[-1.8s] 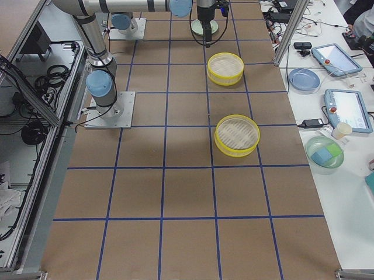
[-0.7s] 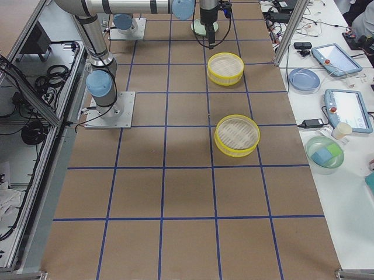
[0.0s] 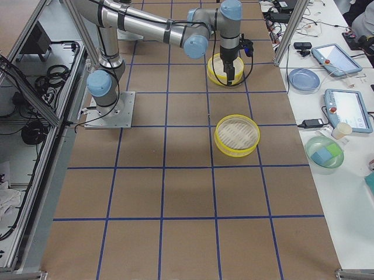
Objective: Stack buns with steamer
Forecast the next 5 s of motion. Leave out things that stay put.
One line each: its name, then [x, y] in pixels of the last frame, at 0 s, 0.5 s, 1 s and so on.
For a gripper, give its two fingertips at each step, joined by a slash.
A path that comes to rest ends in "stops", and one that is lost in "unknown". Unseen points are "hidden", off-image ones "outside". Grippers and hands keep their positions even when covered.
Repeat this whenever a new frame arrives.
yellow steamer tray: [237, 135] [237, 135] [237, 135] [237, 135] [236, 135] [235, 134] [235, 133] [234, 124] [234, 112] [234, 96] [234, 77]
white bun: hidden [209, 28] [209, 28] [209, 28] [216, 32] [223, 37] [231, 42] [228, 48] [222, 53] hidden hidden
robot's left gripper: outside/[217, 3] [212, 15]/[218, 20] [208, 22]/[214, 28] [209, 27]/[211, 30] [218, 20]/[219, 20] [231, 20]/[232, 20] [235, 37]/[236, 37] [224, 57]/[225, 57] [222, 53]/[229, 53] [224, 48]/[233, 49] [227, 29]/[235, 30]
robot's right gripper: [225, 71]/[228, 82] [236, 103]/[241, 117] [241, 130]/[246, 145] [240, 143]/[244, 158] [240, 148]/[243, 161] [241, 153]/[241, 155] [241, 150]/[242, 152] [239, 144]/[240, 145] [239, 128]/[240, 130] [239, 111]/[239, 112] [238, 93]/[238, 94]

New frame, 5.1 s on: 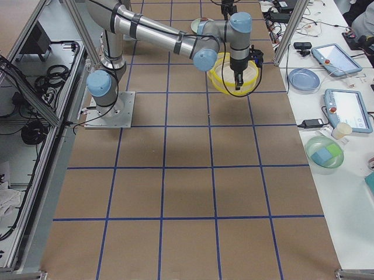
yellow steamer tray: [234, 73] [231, 62] [228, 57] [226, 59] stops
brown bun: [205, 21] hidden hidden hidden hidden [208, 15] [210, 11] [213, 5] hidden hidden hidden
robot's left gripper: [227, 22]/[233, 24] outside/[219, 5] [212, 11]/[212, 18] [210, 17]/[209, 23] [206, 20]/[206, 23] [208, 18]/[208, 19] [213, 9]/[213, 10] [215, 4]/[215, 5] [221, 3]/[221, 3] [226, 9]/[226, 9] [229, 21]/[229, 21]
robot's right gripper: [238, 87]/[238, 89] [230, 63]/[230, 65] [228, 70]/[228, 71] [225, 70]/[225, 71] [225, 69]/[224, 70] [227, 71]/[227, 72] [226, 72]/[226, 73] [226, 72]/[225, 73] [226, 70]/[225, 75] [228, 61]/[227, 72] [218, 54]/[218, 66]

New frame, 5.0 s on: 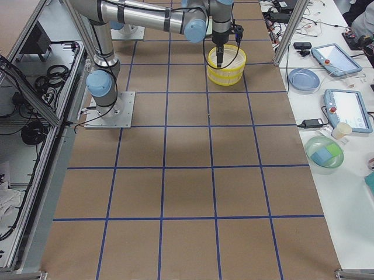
brown bun: hidden [229, 37] [228, 41] [227, 46] [226, 50] stops
robot's left gripper: [228, 20]/[229, 20] [231, 33]/[232, 34] [229, 43]/[229, 43] [225, 43]/[229, 44] [221, 26]/[228, 29] [217, 1]/[222, 6] outside outside outside outside outside
robot's right gripper: [219, 56]/[219, 67] [206, 41]/[206, 53] [204, 35]/[205, 46] stops

